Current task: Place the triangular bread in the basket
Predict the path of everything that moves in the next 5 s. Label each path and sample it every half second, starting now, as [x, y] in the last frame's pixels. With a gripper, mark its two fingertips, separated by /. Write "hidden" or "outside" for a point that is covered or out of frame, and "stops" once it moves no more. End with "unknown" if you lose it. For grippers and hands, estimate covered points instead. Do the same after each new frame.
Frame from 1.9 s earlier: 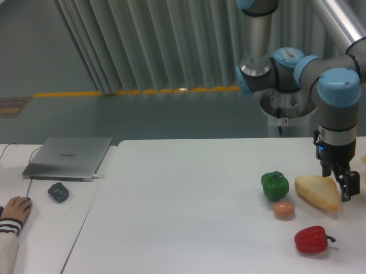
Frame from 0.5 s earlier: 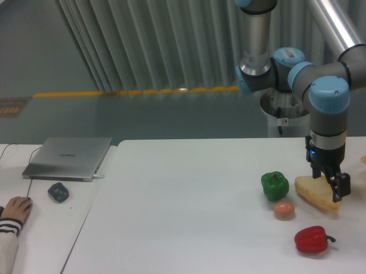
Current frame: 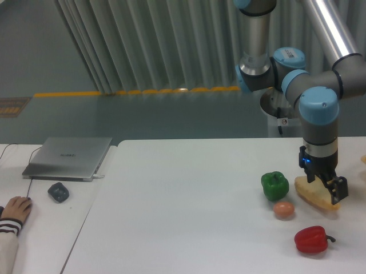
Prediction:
gripper: [333, 202]/[311, 183] [346, 200]/[323, 180] [349, 207]/[325, 187] [348, 215]/[325, 194] [347, 215]/[325, 194] [344, 204]/[334, 195] [346, 206]/[331, 191] [343, 205]/[324, 180] [322, 201]/[316, 174] [315, 195]/[309, 168] [313, 197]/[306, 171]

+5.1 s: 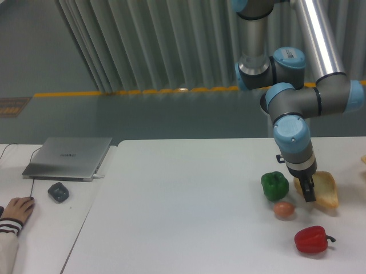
triangular bread slice: [319, 189] [320, 188] [320, 188] [322, 189] [326, 189] [330, 184] [340, 180] [358, 172] hidden hidden hidden
gripper: [312, 197]/[306, 171] [310, 197]/[304, 172] [307, 196]/[301, 171] [305, 197]/[300, 171] [311, 192]/[308, 180] [313, 186]/[313, 186] [317, 179]/[317, 179] [340, 173]/[340, 173] outside outside outside

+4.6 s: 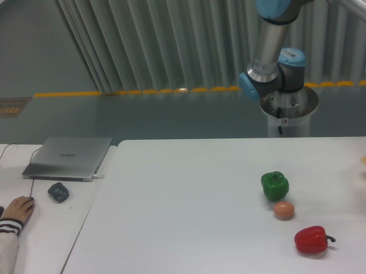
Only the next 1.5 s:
gripper: outside outside outside [359, 194]/[340, 170]

